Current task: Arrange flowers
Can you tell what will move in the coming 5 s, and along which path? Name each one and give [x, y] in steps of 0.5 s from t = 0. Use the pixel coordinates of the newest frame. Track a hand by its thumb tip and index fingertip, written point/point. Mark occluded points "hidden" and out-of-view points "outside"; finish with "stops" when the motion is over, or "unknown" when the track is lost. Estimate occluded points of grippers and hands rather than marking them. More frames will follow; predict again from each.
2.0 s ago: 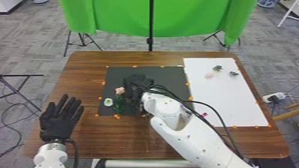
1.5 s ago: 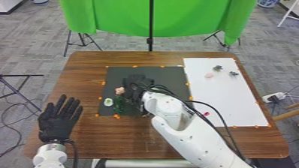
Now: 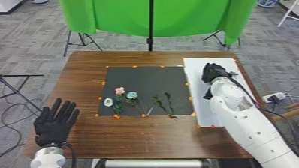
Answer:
dark blue flower: [234, 74] [234, 74] [234, 74] [234, 74] [234, 74] [234, 74] hidden hidden [221, 81] [183, 84] [169, 89]
left hand: [78, 110]/[74, 103] [77, 110]/[73, 104] [78, 110]/[75, 102] [79, 109]/[76, 102] [79, 109]/[76, 101] [79, 108]/[76, 101] [81, 110]/[78, 103] [83, 110]/[80, 103] stops
right hand: [207, 82]/[203, 79] [203, 83]/[199, 80] [169, 94]/[164, 91] [152, 97]/[148, 92] [160, 87]/[159, 77] [168, 77]/[170, 62] [218, 71]/[221, 61] [227, 75]/[227, 68] [224, 81]/[222, 77] [186, 86]/[183, 82] [172, 90]/[168, 86]

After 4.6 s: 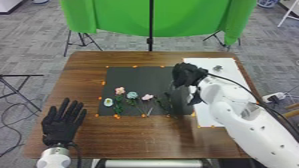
dark blue flower: [174, 84] [168, 90] [163, 94] stops
dark teal flower: [218, 68] [218, 68] [218, 68] [218, 68] [218, 68] hidden hidden [212, 76] [197, 87] [182, 98] [179, 100]
left hand: [85, 110]/[82, 103] [85, 110]/[81, 103] [85, 109]/[81, 103] [85, 109]/[81, 102] [85, 108]/[81, 102] [85, 107]/[82, 101] [86, 104]/[83, 98] [86, 103]/[82, 97] [82, 103]/[78, 96] [79, 103]/[75, 96] [74, 100]/[70, 94]
right hand: [177, 87]/[173, 82] [171, 91]/[167, 87] [166, 95]/[161, 91] [166, 96]/[161, 89] [176, 87]/[171, 75] [208, 70]/[206, 58] [218, 77]/[214, 71] [214, 79]/[211, 75] [199, 90]/[196, 85] [184, 100]/[182, 95] [190, 91]/[190, 83]

